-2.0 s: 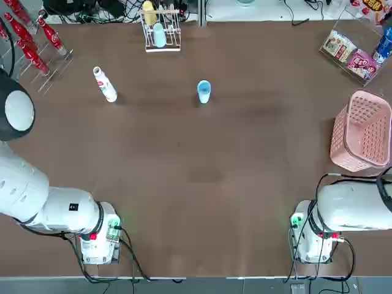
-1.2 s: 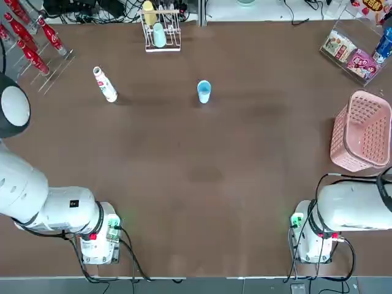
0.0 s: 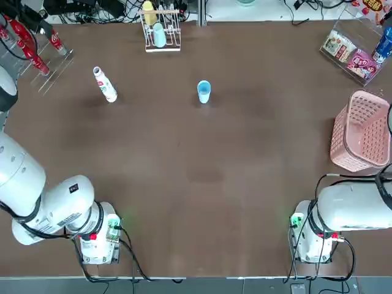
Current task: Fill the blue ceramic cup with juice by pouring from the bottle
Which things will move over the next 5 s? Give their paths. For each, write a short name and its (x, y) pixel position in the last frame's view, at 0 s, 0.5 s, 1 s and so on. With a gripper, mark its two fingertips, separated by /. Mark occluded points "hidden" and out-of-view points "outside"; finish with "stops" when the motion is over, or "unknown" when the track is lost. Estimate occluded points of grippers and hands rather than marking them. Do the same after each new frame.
white juice bottle with pink label: (105, 85) (105, 85) (105, 85) (105, 85) (105, 85) (105, 85) (105, 85) (106, 85) (109, 78) (121, 66) (136, 60)
left gripper: (50, 40)/(55, 27) (62, 65)/(67, 52) (81, 79)/(85, 64) (91, 85)/(94, 69) (98, 89)/(102, 73) (105, 92)/(109, 75) (107, 93)/(112, 78) (109, 91)/(112, 79) (112, 83)/(113, 71) (124, 72)/(125, 60) (139, 66)/(139, 54)
right gripper: (295, 8)/(298, 0) (271, 34)/(275, 20) (247, 55)/(251, 40) (237, 69)/(240, 53) (228, 81)/(231, 64) (222, 94)/(224, 77) (216, 100)/(218, 83) (213, 99)/(216, 82) (211, 101)/(214, 83) (209, 102)/(212, 85) (206, 105)/(209, 88)

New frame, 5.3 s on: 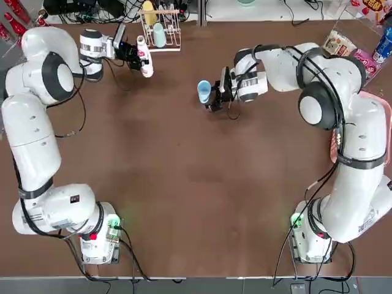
white juice bottle with pink label: (145, 57) (151, 53) (159, 54) (168, 59) (173, 65) (175, 68) (176, 72) (176, 73) (177, 73) (176, 75) (176, 77)
light blue cup: (204, 91) (204, 92) (202, 94) (200, 97) stops
left gripper: (148, 62)/(148, 51) (155, 59)/(154, 46) (163, 61)/(162, 48) (171, 66)/(171, 54) (177, 71)/(176, 59) (180, 75)/(178, 63) (181, 79)/(179, 67) (180, 79)/(178, 67) (181, 80)/(179, 68) (181, 82)/(178, 70) (181, 84)/(178, 72)
right gripper: (205, 107)/(207, 90) (204, 107)/(207, 91) (203, 109)/(206, 93) (201, 111)/(203, 96) stops

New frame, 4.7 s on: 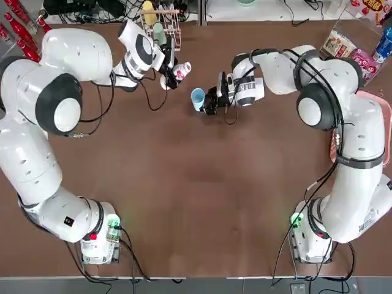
white juice bottle with pink label: (175, 75) (177, 78) (178, 80) (178, 82) stops
left gripper: (179, 82)/(176, 70) (181, 85)/(178, 73) (181, 87)/(179, 75) (181, 90)/(179, 77) stops

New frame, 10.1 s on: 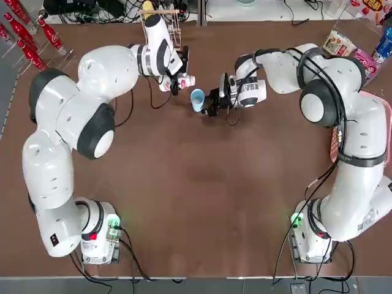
white juice bottle with pink label: (177, 83) (173, 69) (166, 58) (153, 53) (135, 60) (120, 67) (116, 75) (112, 83) (109, 88) (107, 89) (105, 89)
left gripper: (179, 90)/(178, 78) (176, 77)/(173, 64) (170, 65)/(167, 53) (156, 59)/(154, 47) (138, 66)/(138, 54) (123, 73)/(124, 60) (119, 80)/(120, 69) (115, 88)/(116, 77) (112, 93)/(114, 81) (110, 95)/(113, 81) (108, 96)/(112, 81)
right gripper: (201, 112)/(202, 97) (202, 113)/(203, 96) (203, 108)/(205, 92) (213, 96)/(216, 79) (234, 73)/(236, 55) (253, 52)/(255, 33) (266, 34)/(268, 20) (279, 16)/(282, 8) (287, 5)/(290, 0) outside outside

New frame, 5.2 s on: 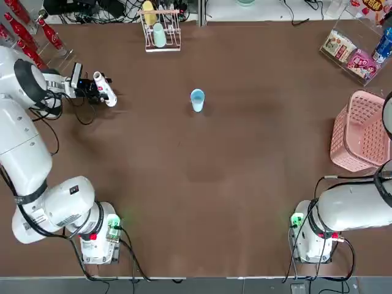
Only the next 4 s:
left gripper: (107, 97)/(111, 81) (104, 100)/(108, 82) (101, 99)/(103, 81) (91, 89)/(95, 70) (77, 73)/(83, 55) (84, 48)/(90, 32) (99, 33)/(105, 19) (104, 25)/(111, 11) (97, 15)/(105, 4)

